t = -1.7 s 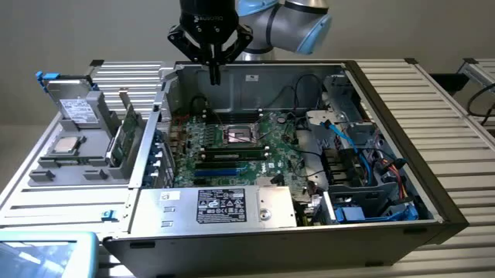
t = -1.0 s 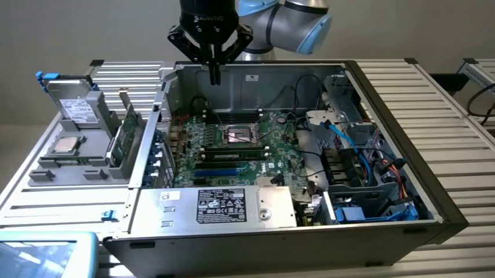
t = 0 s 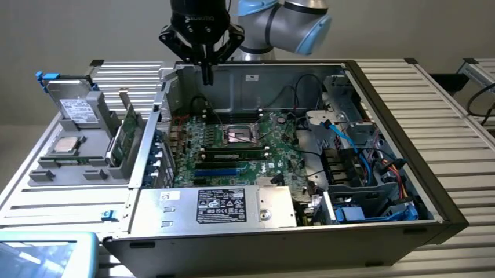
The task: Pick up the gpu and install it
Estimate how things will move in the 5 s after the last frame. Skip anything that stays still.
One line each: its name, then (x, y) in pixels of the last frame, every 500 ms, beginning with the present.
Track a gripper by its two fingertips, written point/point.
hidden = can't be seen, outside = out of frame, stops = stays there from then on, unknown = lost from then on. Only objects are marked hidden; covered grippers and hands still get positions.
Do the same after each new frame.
gripper: (207, 81)/(206, 81) (194, 81)/(193, 81) (182, 82)/(180, 82) (168, 82)/(167, 82) (156, 84)/(155, 84) (143, 85)/(142, 85) (130, 86)/(129, 86) (117, 87)/(116, 87) (104, 87)/(103, 87) (94, 87)/(93, 87) (94, 88)/(93, 88)

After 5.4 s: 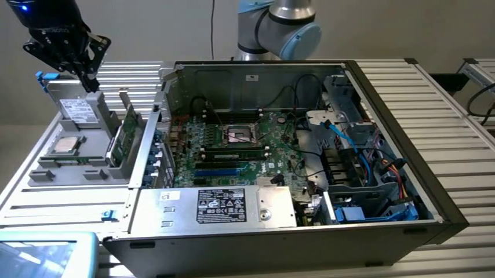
gripper: (94, 89)/(93, 89) (94, 89)/(93, 89) (94, 89)/(93, 89) (94, 89)/(93, 89) (98, 89)/(90, 89) (103, 90)/(85, 90) (107, 93)/(85, 93) (108, 97)/(88, 97) (110, 101)/(90, 101) (112, 105)/(91, 105) (113, 108)/(93, 108)

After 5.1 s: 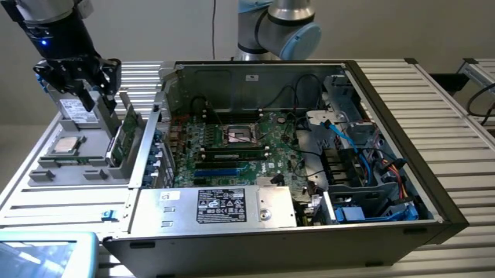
gripper: (113, 109)/(93, 109) (114, 112)/(94, 113) (116, 116)/(96, 116) (117, 118)/(98, 119) (119, 120)/(99, 120) (121, 122)/(101, 123) (122, 125)/(103, 125) (123, 129)/(104, 130) (126, 132)/(107, 133) (128, 133)/(109, 134) (129, 136)/(111, 137)

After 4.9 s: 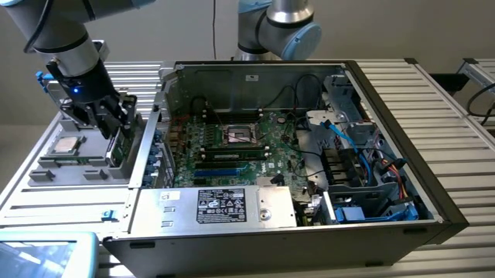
green graphics card: (123, 137) (123, 137) (123, 137) (123, 137) (122, 137) (122, 136) (120, 134) (119, 132) (117, 128) (113, 122) (108, 116)
gripper: (129, 136)/(110, 136) (130, 138)/(112, 139) (131, 140)/(113, 140) (132, 139)/(114, 140) (132, 140)/(114, 141) (131, 141)/(117, 141) (128, 141)/(120, 141) (126, 137)/(118, 138) (123, 131)/(114, 131) (119, 124)/(110, 124) (115, 117)/(106, 117)

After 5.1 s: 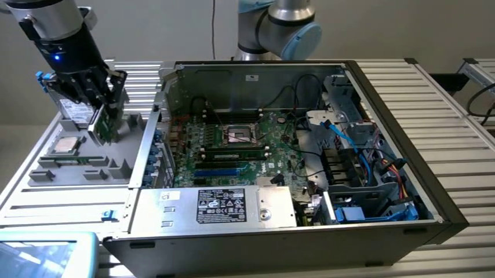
green graphics card: (108, 114) (105, 107) (102, 100) (99, 92) (101, 85) (107, 77) (114, 70) (120, 62) (130, 57) (144, 57) (158, 58)
gripper: (114, 116)/(105, 116) (111, 109)/(102, 109) (108, 102)/(99, 102) (106, 93)/(95, 93) (105, 83)/(95, 83) (107, 73)/(96, 73) (113, 62)/(102, 62) (124, 55)/(112, 55) (138, 54)/(126, 55) (152, 54)/(141, 54) (167, 54)/(155, 55)

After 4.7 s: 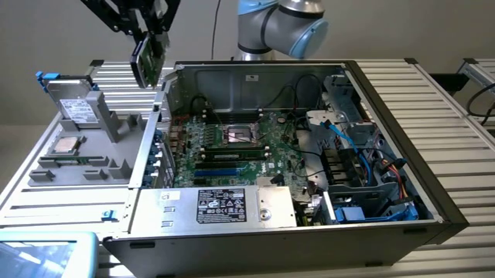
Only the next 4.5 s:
green graphics card: (150, 56) (163, 60) (176, 63) (188, 67) (200, 70) (211, 75) (224, 80) (238, 85) (247, 88) (255, 90)
gripper: (158, 54)/(146, 54) (173, 55)/(161, 55) (186, 58)/(175, 59) (197, 63)/(186, 63) (207, 68)/(196, 68) (217, 73)/(206, 73) (230, 77)/(219, 78) (243, 81)/(232, 82) (255, 84)/(245, 85) (258, 85)/(248, 86)

